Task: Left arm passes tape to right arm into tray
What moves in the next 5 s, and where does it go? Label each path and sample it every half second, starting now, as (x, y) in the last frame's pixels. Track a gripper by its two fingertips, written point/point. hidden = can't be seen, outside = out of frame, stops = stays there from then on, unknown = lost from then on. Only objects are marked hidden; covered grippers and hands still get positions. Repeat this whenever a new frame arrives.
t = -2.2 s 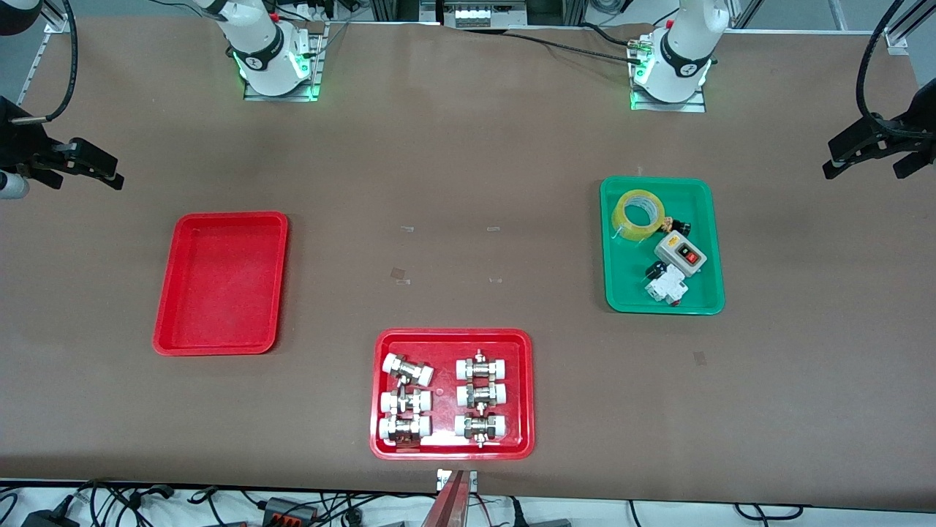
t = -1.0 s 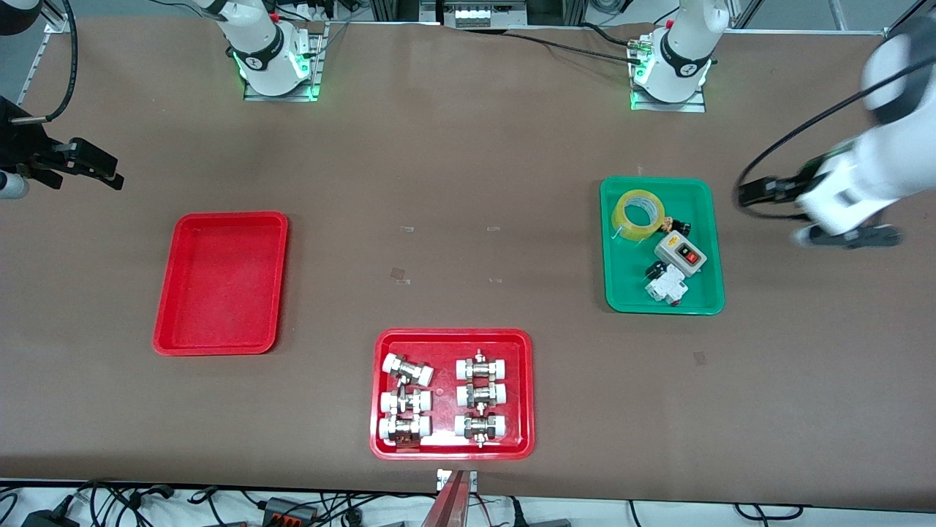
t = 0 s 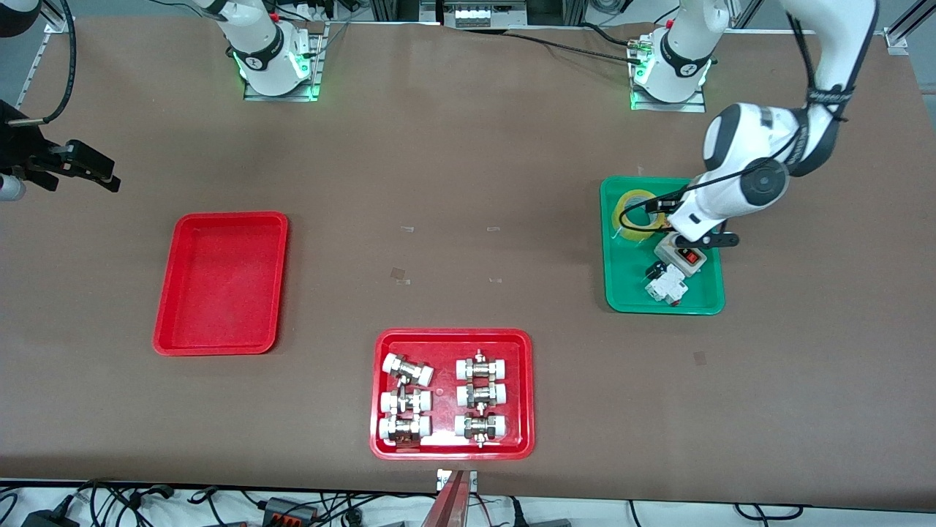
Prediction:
yellow tape roll: (638, 214) (637, 214) (641, 212) (610, 205) (527, 193) (460, 184) (413, 179) (417, 184) stops
robot's left gripper: (652, 210)/(690, 208) (647, 212)/(664, 211) (654, 211)/(662, 210) (662, 195)/(671, 195) (567, 185)/(576, 183) (456, 168)/(465, 166) (433, 170)/(441, 168) stops
robot's right gripper: (56, 185)/(114, 187) (57, 186)/(114, 187) (57, 186)/(115, 188) (60, 188)/(117, 189) (94, 195)/(148, 194) (151, 218)/(199, 214) (228, 216)/(264, 202) (315, 191)/(340, 162) (362, 183)/(392, 149) (381, 196)/(413, 164) (380, 198)/(411, 164)

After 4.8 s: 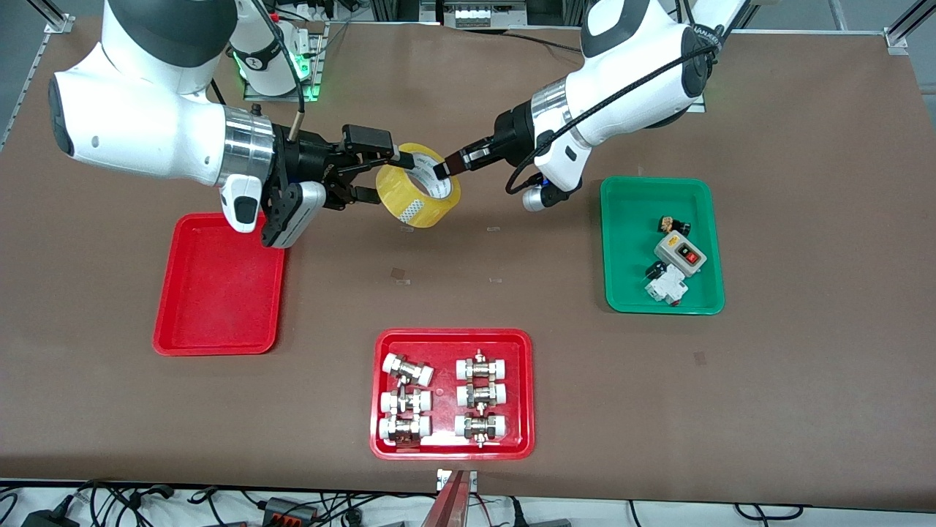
yellow tape roll: (418, 186) (420, 186) (420, 186) (421, 187) (420, 189) (409, 200) (340, 270) (254, 295) (232, 282) (220, 276) (218, 276)
robot's left gripper: (436, 173)/(443, 170) (437, 174)/(444, 171) (438, 175)/(445, 172) (438, 175)/(446, 172) (437, 175)/(448, 171) (464, 173)/(498, 162) (573, 195)/(613, 180) (657, 208)/(704, 194) (768, 212)/(820, 200) (816, 197)/(873, 192) (812, 191)/(871, 187)
robot's right gripper: (381, 197)/(412, 164) (380, 201)/(412, 168) (387, 201)/(419, 169) (402, 197)/(420, 179) (402, 198)/(420, 180) (393, 207)/(412, 191) (321, 277)/(336, 272) (237, 299)/(244, 298) (217, 288)/(221, 285) (208, 281)/(212, 278) (203, 279)/(207, 276)

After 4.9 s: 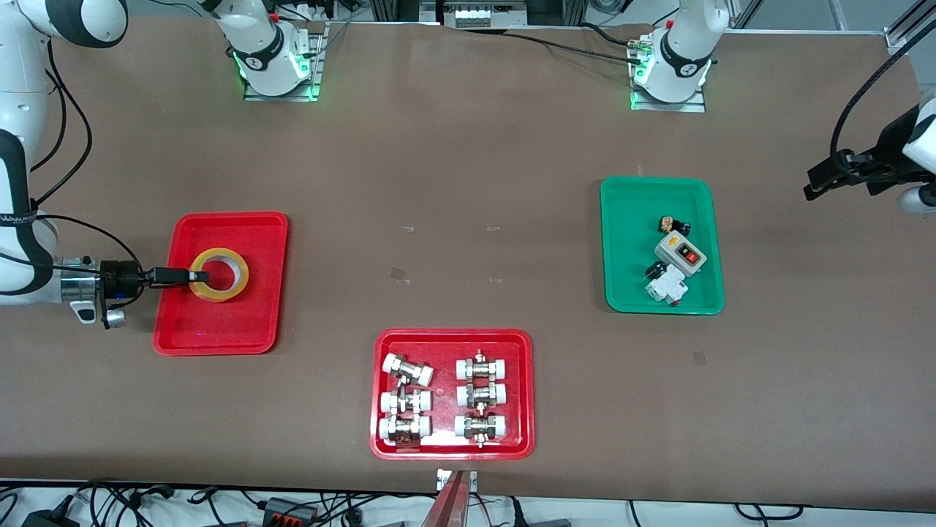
robot's left gripper: (809, 194)/(868, 190) (830, 184)/(894, 180) (819, 183)/(880, 178) (827, 176)/(889, 171) (828, 176)/(889, 171) (828, 176)/(889, 171) (828, 176)/(890, 171) (825, 179)/(887, 175) stops
robot's right gripper: (205, 279)/(208, 276) (190, 281)/(201, 276) (196, 287)/(211, 279) (188, 293)/(211, 281) (160, 301)/(194, 284) (117, 287)/(165, 278) (48, 242)/(106, 239) (36, 254)/(95, 259) (23, 237)/(85, 242) (53, 198)/(110, 204) (60, 190)/(114, 194)

